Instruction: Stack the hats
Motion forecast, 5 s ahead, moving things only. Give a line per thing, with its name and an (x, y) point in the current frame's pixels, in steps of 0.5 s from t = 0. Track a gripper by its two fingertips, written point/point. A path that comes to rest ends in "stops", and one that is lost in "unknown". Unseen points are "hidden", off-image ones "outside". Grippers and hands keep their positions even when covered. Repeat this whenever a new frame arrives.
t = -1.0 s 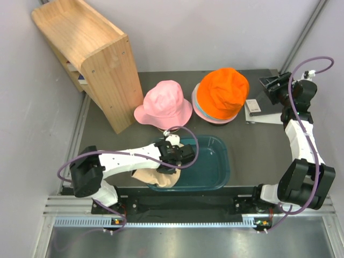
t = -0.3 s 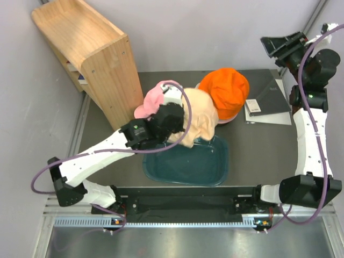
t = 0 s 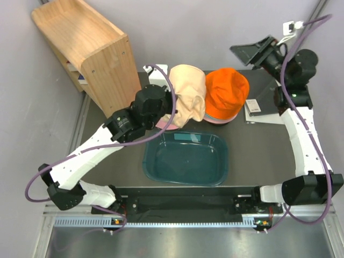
beige bucket hat: (184, 96) (180, 95) (177, 94) (173, 94) (170, 97) (167, 100) (166, 102) (170, 102) stops
robot's left gripper: (175, 96)/(175, 96) (168, 89)/(168, 89) (167, 88)/(167, 88) (163, 91)/(163, 91) (155, 91)/(155, 91) (146, 97)/(146, 97) (145, 99)/(145, 99) (153, 98)/(153, 98) (151, 103)/(159, 99) (144, 96)/(157, 90) (161, 81)/(173, 79)
robot's right gripper: (231, 47)/(236, 48) (200, 87)/(206, 86) (194, 98)/(201, 96) (196, 94)/(196, 94) (190, 83)/(190, 83) (178, 84)/(178, 84) (175, 84)/(175, 84) (177, 82)/(177, 82) (182, 81)/(190, 81) (187, 71)/(198, 70) (183, 98)/(191, 97)

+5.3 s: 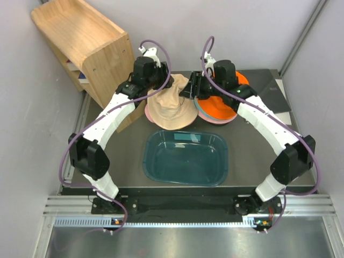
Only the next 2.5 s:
robot's left gripper: (164, 81)/(173, 80) (169, 81)/(171, 80) (165, 75)/(165, 75) (165, 76)/(165, 76) (155, 77)/(171, 75) (142, 82)/(161, 81)
robot's right gripper: (179, 95)/(187, 94) (176, 98)/(177, 98) (175, 94)/(175, 94) (177, 95)/(177, 95) (176, 93)/(186, 92) (228, 79)/(241, 81)

